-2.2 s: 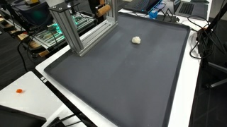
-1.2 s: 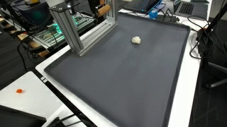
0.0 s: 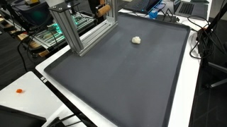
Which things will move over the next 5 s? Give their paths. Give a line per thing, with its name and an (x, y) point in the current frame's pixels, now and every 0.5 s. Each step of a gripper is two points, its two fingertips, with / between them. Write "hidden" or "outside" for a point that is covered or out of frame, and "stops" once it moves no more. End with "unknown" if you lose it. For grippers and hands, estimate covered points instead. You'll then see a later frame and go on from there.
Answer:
wooden dough roller: (103, 7) (103, 7) (103, 7) (103, 7) (103, 7) (103, 7) (103, 7) (103, 7) (103, 7) (102, 7) (106, 4)

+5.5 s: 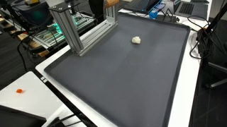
wooden dough roller: (111, 1) (130, 3) (135, 8) (137, 14) (136, 22) (135, 27) (137, 30) (138, 32) (137, 31) (134, 29) (134, 29)
black robot gripper: outside outside outside (134, 1)/(138, 0) (133, 8)/(137, 6) (132, 16)/(137, 13) (133, 18)/(139, 16) (133, 20)/(140, 18) (133, 20)/(139, 18) (131, 19)/(137, 17) (131, 19)/(137, 16)

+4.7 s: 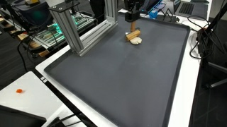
wooden dough roller: (133, 29) (135, 29) (137, 31) (141, 33) (140, 33) (138, 32) (135, 31) stops
black robot gripper: (130, 19)/(136, 16) (131, 19)/(137, 17) (133, 20)/(140, 18) (136, 21)/(143, 19) (136, 22)/(142, 20) (134, 21)/(140, 19) (132, 20)/(137, 18) (131, 20)/(135, 18) (132, 20)/(134, 17) (132, 20)/(133, 17) (135, 21)/(134, 18)

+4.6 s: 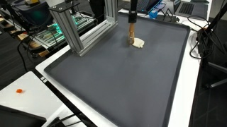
wooden dough roller: (132, 31) (134, 31) (137, 30) (141, 29) (141, 28) (141, 22) (137, 24) (133, 28) (134, 31) (135, 33) (138, 35)
black robot gripper: (132, 20)/(133, 17) (136, 21)/(134, 18) (139, 21)/(136, 18) (142, 21)/(139, 18) (142, 20)/(139, 17) (141, 12)/(140, 9) (135, 14)/(137, 11) (130, 19)/(136, 16) (130, 20)/(137, 18) (131, 21)/(138, 20) (133, 23)/(140, 21)

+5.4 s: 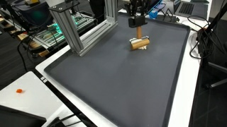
wooden dough roller: (139, 36) (136, 34) (134, 31) (133, 30) (137, 33) (142, 36) (143, 36) (138, 34) (133, 29) (131, 26) (130, 22)
black robot gripper: (134, 24)/(142, 22) (132, 22)/(139, 20) (130, 20)/(136, 18) (130, 19)/(136, 17) (133, 22)/(140, 19) (136, 24)/(143, 22) (137, 24)/(144, 22) (134, 23)/(140, 20) (129, 19)/(135, 16) (128, 14)/(134, 11) (126, 9)/(133, 7)

